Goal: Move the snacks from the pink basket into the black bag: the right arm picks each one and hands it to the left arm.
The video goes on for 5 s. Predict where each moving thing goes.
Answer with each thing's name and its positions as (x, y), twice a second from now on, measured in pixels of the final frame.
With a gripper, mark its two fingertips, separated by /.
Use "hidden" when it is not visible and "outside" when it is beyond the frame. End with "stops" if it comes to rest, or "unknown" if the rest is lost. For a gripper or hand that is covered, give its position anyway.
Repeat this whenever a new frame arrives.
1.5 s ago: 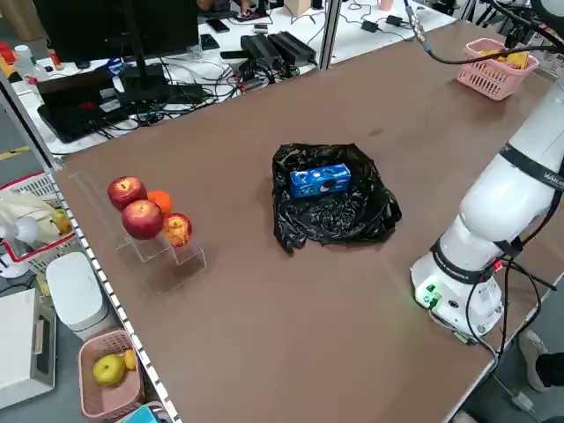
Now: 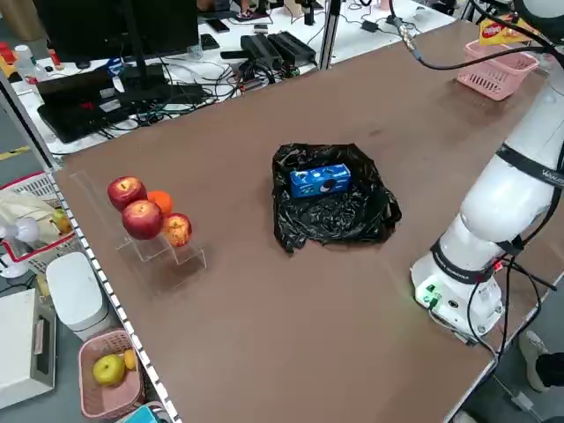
yellow Nabati wafer box: (507, 29) (496, 22) (484, 15) (473, 8) (471, 9) (468, 10) (467, 11) (466, 11) (467, 11) (468, 13) (467, 17)
left gripper: (312, 24)/(307, 22) (335, 22)/(327, 18) (357, 21)/(347, 13) (380, 19)/(367, 9) (397, 14)/(387, 6) (415, 8)/(408, 2) outside outside outside outside outside
right gripper: (509, 26)/(514, 18) (501, 22)/(506, 13) (494, 17)/(499, 8) (486, 12)/(492, 4) (486, 13)/(492, 5) (486, 15)/(492, 6) (486, 15)/(491, 6) (486, 15)/(491, 6) (487, 15)/(492, 6) (487, 17)/(492, 8) (486, 20)/(492, 11)

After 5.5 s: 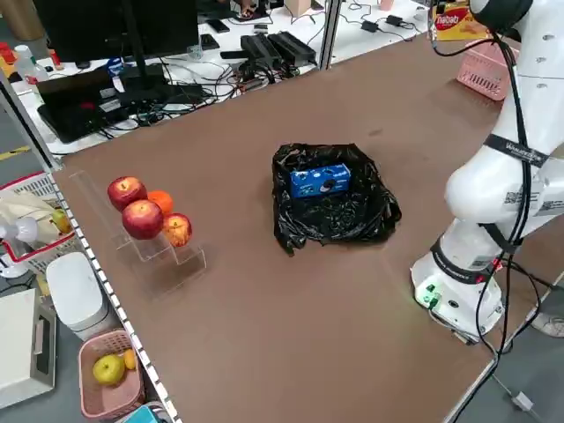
yellow Nabati wafer box: (466, 21) (466, 21) (466, 22) (465, 23) (461, 25) (445, 33) (430, 41) (385, 74) (342, 112) (337, 144) (331, 176)
left gripper: (441, 13)/(434, 4) (443, 12)/(436, 4) (445, 17)/(439, 8) (447, 21)/(441, 12) (445, 26)/(440, 16) (429, 32)/(424, 22) (412, 38)/(409, 28) (368, 73)/(364, 62) (326, 113)/(321, 102) (322, 146)/(317, 135) (318, 179)/(313, 167)

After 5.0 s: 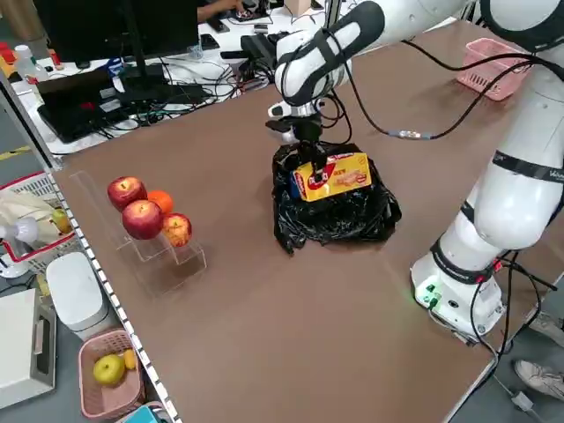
yellow Nabati wafer box: (331, 176) (328, 183) (325, 189) stops
left gripper: (318, 179)/(313, 167) (317, 143)/(308, 132) (316, 107)/(303, 96) outside outside outside outside outside (313, 17)/(308, 13) (306, 14)/(302, 10) (299, 11)/(296, 8)
right gripper: outside outside outside outside outside (492, 56)/(502, 48) (493, 57)/(503, 49) (494, 60)/(505, 53) (496, 64)/(506, 57) (494, 66)/(505, 59) (492, 68)/(503, 61)

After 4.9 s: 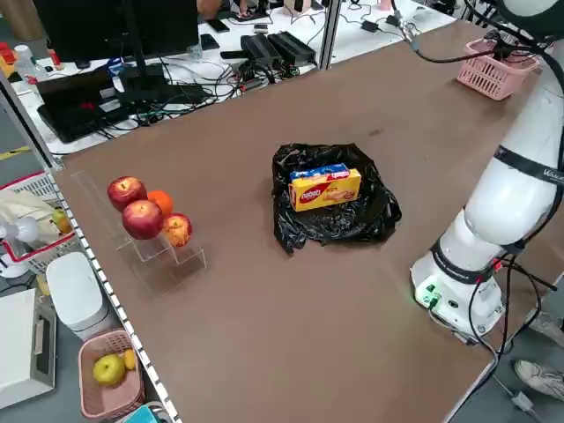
teal snack packet: hidden hidden hidden hidden hidden hidden hidden (500, 49) (500, 33) (496, 22) (485, 18)
left gripper: (300, 11)/(296, 7) (299, 13)/(295, 10) (298, 15)/(294, 12) (298, 18)/(293, 15) (297, 19)/(293, 16) (297, 19)/(293, 17) (297, 19)/(293, 17) (297, 19)/(293, 17) (296, 19)/(291, 17) (296, 21)/(291, 18) (297, 24)/(293, 22)
right gripper: (493, 68)/(503, 61) (491, 69)/(502, 62) (490, 70)/(501, 63) (489, 71)/(500, 64) (491, 69)/(498, 65) (492, 66)/(496, 63) (494, 57)/(498, 55) (495, 48)/(499, 46) (496, 33)/(499, 30) (492, 21)/(496, 19) (483, 17)/(487, 14)

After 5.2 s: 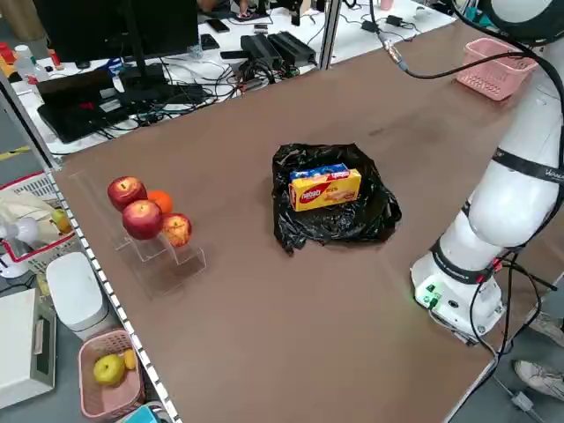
teal snack packet: (481, 17) (471, 20) (460, 23) (445, 24) (429, 25) (425, 25) (420, 25) (416, 26) (416, 25) (416, 25) (409, 29)
left gripper: (298, 26)/(293, 23) (324, 25)/(319, 22) (351, 24)/(344, 20) (383, 20)/(368, 15) (415, 17)/(392, 11) (417, 16)/(397, 10) (418, 16)/(402, 9) (420, 15)/(406, 9) (419, 16)/(409, 11) (418, 16)/(412, 14) (411, 22)/(407, 20)
right gripper: (479, 15)/(483, 12) (470, 17)/(473, 14) (459, 19)/(463, 16) (447, 22)/(449, 19) (434, 26)/(435, 21) (430, 27)/(431, 22) (426, 28)/(427, 23) (422, 29)/(422, 25) (423, 30)/(423, 22) (425, 31)/(425, 20) (427, 32)/(427, 17)

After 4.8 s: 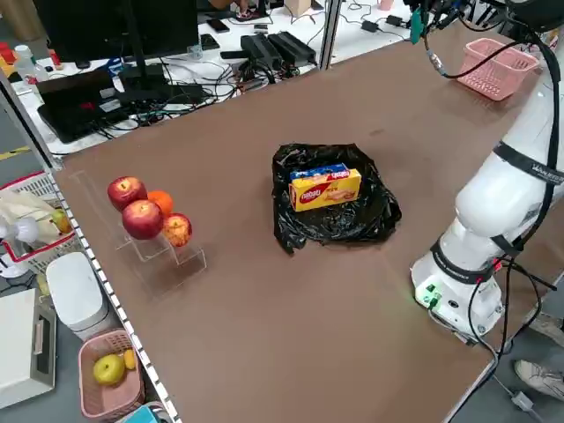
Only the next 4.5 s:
teal snack packet: (416, 25) (399, 36) (382, 47) (359, 93) (336, 140) (331, 153) (329, 161) stops
left gripper: (418, 17)/(413, 15) (401, 29)/(397, 27) (384, 41)/(380, 40) (360, 89)/(356, 87) (336, 137)/(331, 134) (333, 139)/(328, 133) (326, 120)/(320, 111) (315, 78)/(309, 69) outside outside
right gripper: (426, 32)/(426, 18) (429, 33)/(428, 16) (433, 34)/(430, 13) (444, 30)/(441, 12) (455, 25)/(452, 11) outside outside outside outside outside

